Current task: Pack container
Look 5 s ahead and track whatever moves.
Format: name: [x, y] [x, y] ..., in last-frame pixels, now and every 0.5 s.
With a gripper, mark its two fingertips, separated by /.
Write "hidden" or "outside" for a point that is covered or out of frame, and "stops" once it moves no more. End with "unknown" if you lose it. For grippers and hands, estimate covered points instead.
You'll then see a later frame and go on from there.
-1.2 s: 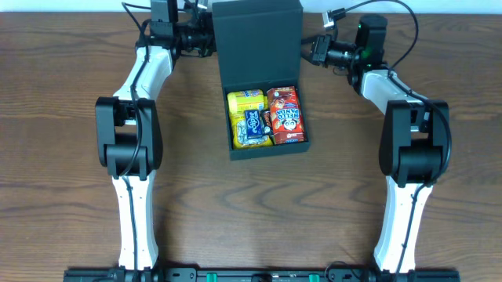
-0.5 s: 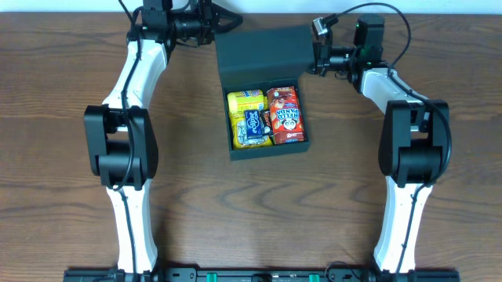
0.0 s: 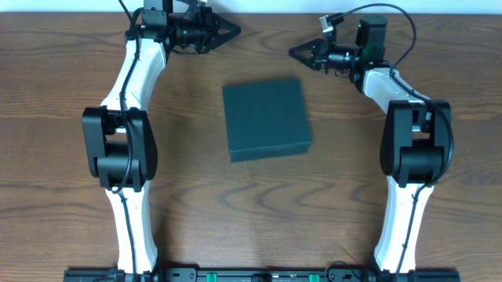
left gripper: [240, 29]/[240, 31] [208, 42]/[208, 45] [173, 90]/[173, 95] [155, 147]/[155, 152] [162, 216]/[163, 220] [171, 251]/[173, 255] [182, 254]/[184, 258] stops
right gripper: [289, 53]/[289, 51] [322, 44]/[322, 42] [326, 44]/[326, 42] [333, 42]/[333, 39] [341, 35]/[342, 32] [360, 34]/[361, 30] [385, 96]/[387, 91] [389, 153]/[392, 148] [380, 178]/[383, 174] [371, 204]/[374, 201] [354, 184]/[357, 182]

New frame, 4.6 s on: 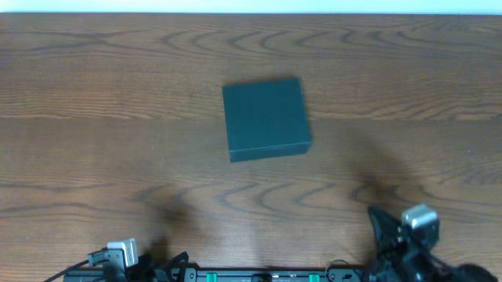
left gripper: [184, 252]/[187, 256] [184, 252]/[187, 256] [184, 252]/[187, 256] [182, 242]/[184, 246] [173, 205]/[176, 207] [165, 167]/[167, 168] stops
right gripper: [369, 209]/[372, 206] [351, 178]/[353, 176] [347, 182]/[350, 180] [344, 194]/[347, 192] [344, 195]/[346, 194] stops

